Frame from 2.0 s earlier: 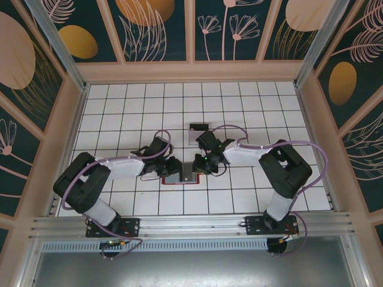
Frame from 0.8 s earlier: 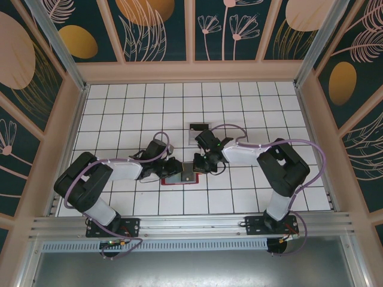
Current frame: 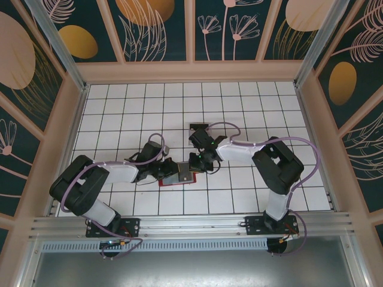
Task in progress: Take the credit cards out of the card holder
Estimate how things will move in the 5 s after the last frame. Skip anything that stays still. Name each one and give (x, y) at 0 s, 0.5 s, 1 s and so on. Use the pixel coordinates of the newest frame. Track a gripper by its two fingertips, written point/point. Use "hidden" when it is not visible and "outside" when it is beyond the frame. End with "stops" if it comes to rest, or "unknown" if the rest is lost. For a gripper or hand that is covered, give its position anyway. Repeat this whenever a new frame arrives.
black credit card: (185, 172) (183, 172) (181, 172) (179, 173) (176, 172) (172, 168) (172, 155) (176, 141) (189, 130) (199, 121) (199, 124)
robot's left gripper: (178, 171)/(179, 170) (176, 170)/(176, 170) (174, 171)/(174, 170) (172, 172)/(172, 172) (170, 170)/(171, 169) (166, 167)/(167, 167) (165, 157)/(166, 157) (174, 133)/(174, 133) (184, 120)/(184, 120) (200, 118)/(200, 118) (199, 123)/(199, 123)
robot's right gripper: (192, 171)/(193, 171) (190, 171)/(192, 171) (190, 170)/(190, 170) (189, 170)/(190, 170) (189, 170)/(190, 170) (189, 170)/(190, 170) (191, 168)/(195, 169) (211, 149)/(215, 151) (229, 145)/(233, 147) (234, 148)/(237, 150) (236, 149)/(239, 151)

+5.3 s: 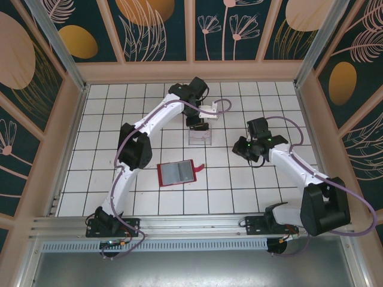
robot's left gripper: (200, 123)/(200, 124) (201, 115)/(202, 121) (194, 101)/(198, 105) (179, 125)/(183, 125) (179, 155)/(184, 155) (188, 172)/(191, 172) (187, 176)/(190, 177) (186, 176)/(189, 176) (177, 174)/(181, 174) (169, 170)/(175, 171) (159, 167)/(166, 168)
robot's right gripper: (235, 150)/(239, 152) (234, 151)/(237, 153) (211, 159)/(216, 160) (201, 165)/(204, 165) (200, 173)/(203, 173) (209, 160)/(213, 162) (213, 160)/(218, 162) stops

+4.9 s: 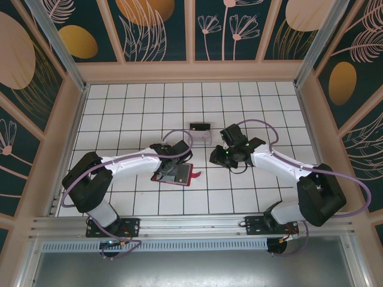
robot's left gripper: (161, 167)/(168, 168) (155, 162)/(161, 162) (175, 165)/(177, 165) (175, 166)/(176, 166) (174, 168)/(177, 168) (174, 170)/(176, 170) (174, 171)/(178, 170) (175, 171)/(179, 170) (177, 171)/(179, 170) (177, 170)/(178, 170) (174, 168)/(174, 168)
robot's right gripper: (212, 161)/(217, 162) (204, 161)/(209, 163) (187, 170)/(192, 171) (186, 173)/(190, 174) (189, 172)/(191, 173) stops

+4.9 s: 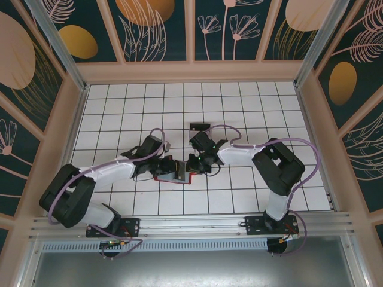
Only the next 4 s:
black credit card: (179, 170) (175, 164) (180, 151) (189, 133) (193, 128) (197, 127) stops
robot's left gripper: (175, 168)/(176, 168) (170, 164)/(170, 164) (177, 150)/(177, 150) (187, 131)/(187, 132) (197, 117)/(197, 118) (198, 123)/(198, 123) (200, 125)/(200, 126) (201, 118)/(201, 125) (169, 101)/(183, 117)
robot's right gripper: (189, 171)/(191, 171) (189, 171)/(191, 171) (194, 161)/(197, 161) (222, 144)/(226, 145) (232, 145)/(235, 147) (235, 146)/(238, 148) (235, 149)/(238, 150) (236, 148)/(239, 150) (241, 134)/(260, 140)

